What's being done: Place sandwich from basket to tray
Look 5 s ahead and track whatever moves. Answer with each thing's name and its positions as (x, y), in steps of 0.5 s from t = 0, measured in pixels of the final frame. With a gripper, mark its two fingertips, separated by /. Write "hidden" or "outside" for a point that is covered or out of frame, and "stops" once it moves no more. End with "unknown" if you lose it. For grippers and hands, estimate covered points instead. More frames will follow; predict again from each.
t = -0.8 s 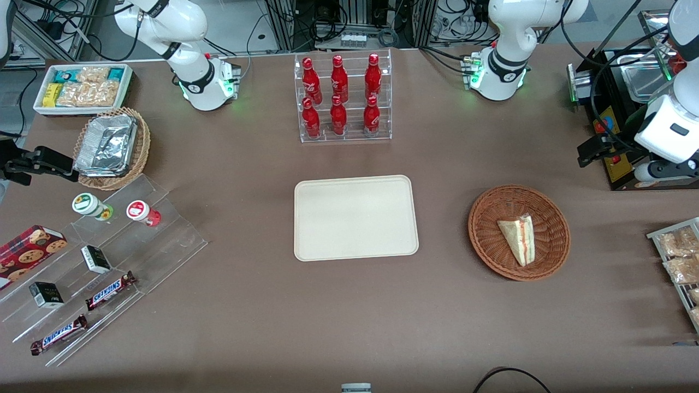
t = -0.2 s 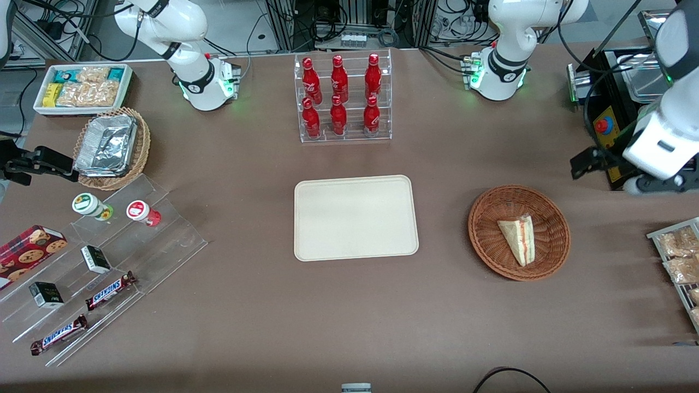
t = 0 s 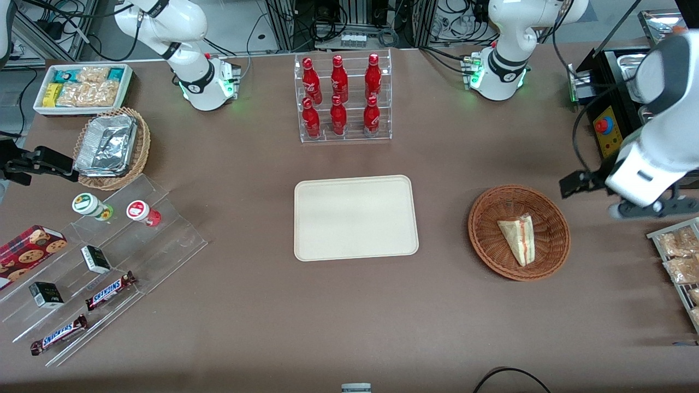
triangular sandwich: (519, 239) (519, 239) (519, 239) (519, 239) (519, 239) (519, 239) (535, 238) (489, 236) (436, 233) (389, 228) (360, 220)
gripper: (564, 195)/(606, 191) (539, 223)/(575, 218) (518, 229)/(549, 222) (511, 227)/(540, 220) (507, 228)/(536, 221) (514, 229)/(527, 225) (533, 227)/(539, 225) (498, 221)/(503, 219) (426, 217)/(431, 215) (378, 210)/(383, 209) (359, 204)/(364, 205)

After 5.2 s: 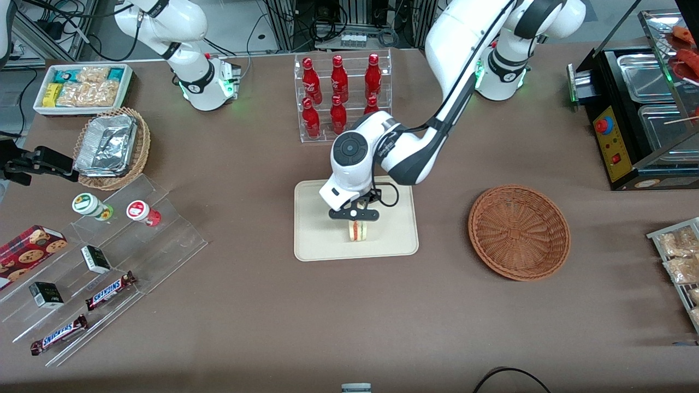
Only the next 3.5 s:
gripper: (356, 204)/(361, 204) (353, 203)/(358, 203) (345, 203)/(365, 203) (345, 200)/(377, 198) (397, 194)/(434, 185) (462, 195)/(502, 185) (521, 192)/(563, 183) (569, 177)/(612, 170)

